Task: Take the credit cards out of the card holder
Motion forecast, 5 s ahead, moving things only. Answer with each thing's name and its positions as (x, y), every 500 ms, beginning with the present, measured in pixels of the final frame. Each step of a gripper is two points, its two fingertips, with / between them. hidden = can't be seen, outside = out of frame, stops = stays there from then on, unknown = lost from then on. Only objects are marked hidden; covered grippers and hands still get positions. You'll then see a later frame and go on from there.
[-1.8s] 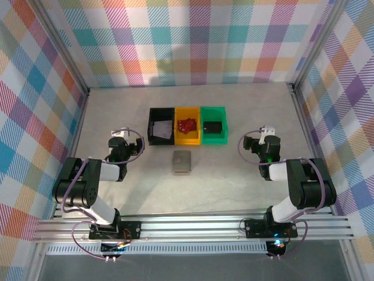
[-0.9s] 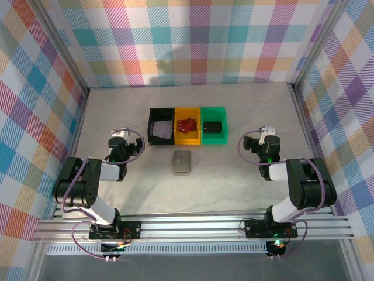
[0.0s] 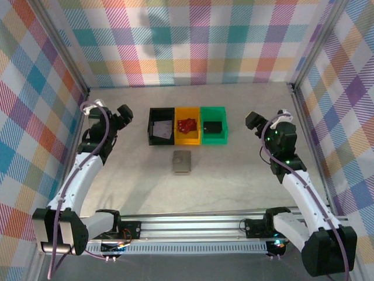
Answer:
robot's left gripper: (106, 121)/(124, 110) (136, 151)/(155, 144) (153, 159)/(174, 157) (161, 159)/(181, 158) (163, 159)/(183, 159) (164, 160)/(184, 159) (164, 159)/(183, 159) (168, 158)/(185, 158) (169, 158)/(183, 159) (171, 160)/(183, 161) (175, 160)/(182, 160)
robot's right gripper: (255, 113)/(272, 123) (231, 132)/(249, 139) (226, 143)/(244, 147) stops

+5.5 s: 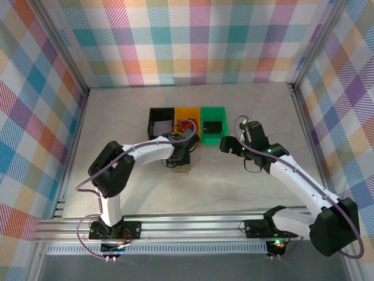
grey card holder: (181, 162) (179, 162) (182, 165) (191, 164) (197, 169) (203, 170) (203, 170) (202, 170) (201, 169) (202, 169) (204, 170)
robot's left gripper: (177, 160)/(179, 160) (176, 161)/(176, 161) (179, 165)/(179, 165) (187, 164)/(188, 164) (193, 169)/(193, 169) (197, 168)/(198, 168) (194, 168)/(195, 168) (192, 170)/(192, 170) (194, 163)/(194, 163) (193, 164)/(194, 164) (196, 162)/(197, 162)
robot's right gripper: (226, 143)/(244, 146) (221, 145)/(239, 148) (214, 151)/(224, 153) (208, 159)/(212, 160) (202, 164)/(202, 165) (203, 168)/(203, 168) (207, 169)/(207, 169) (204, 166)/(214, 168) (202, 168)/(213, 169) (203, 163)/(213, 165) (204, 164)/(213, 165)

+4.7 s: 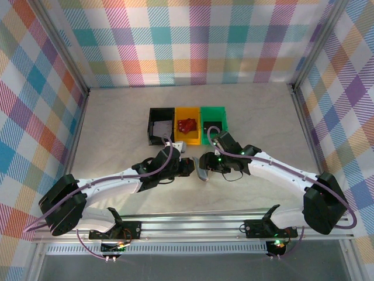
grey card holder: (202, 169) (206, 170) (206, 170) (202, 170) (197, 171) (196, 171) stops
robot's left gripper: (194, 163)/(195, 163) (197, 162)/(197, 162) (191, 166)/(191, 166) (182, 167)/(182, 167) (172, 172)/(172, 172) (164, 170)/(174, 171) (160, 169)/(174, 169) (163, 172)/(177, 171) (163, 174)/(175, 174) stops
robot's right gripper: (203, 163)/(213, 165) (205, 165)/(213, 166) (207, 168)/(213, 169) (203, 167)/(209, 168) (196, 170)/(198, 171) (189, 172)/(190, 172) (189, 173)/(189, 173) (187, 173)/(187, 173) (188, 168)/(190, 168) (204, 166)/(210, 167) (204, 170)/(210, 170)

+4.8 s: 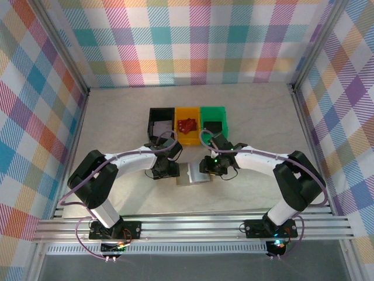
robot's right gripper: (204, 169)/(210, 170) (205, 169)/(211, 170) (203, 169)/(208, 170) (199, 169)/(203, 170) (193, 168)/(198, 169) (189, 169)/(193, 170) (190, 170)/(195, 171) stops

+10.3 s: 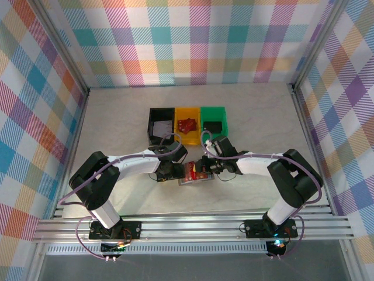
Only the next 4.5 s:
red credit card: (191, 171) (193, 170) (196, 170) (203, 163) (210, 156) (216, 149) (213, 147) (210, 146) (208, 147) (207, 148)
robot's left gripper: (166, 178)/(181, 178) (166, 178)/(181, 178) (166, 178)/(181, 177) (171, 175)/(186, 175) (173, 166)/(188, 166) (184, 164)/(193, 162) (198, 162)/(205, 159) (205, 157)/(209, 154) (207, 155)/(208, 154) (207, 154)/(207, 154)
robot's right gripper: (195, 169)/(195, 169) (198, 168)/(198, 168) (202, 167)/(202, 167) (209, 161)/(209, 161) (216, 155)/(216, 155) (224, 149)/(224, 149) (222, 146)/(222, 146) (217, 147)/(217, 147) stops

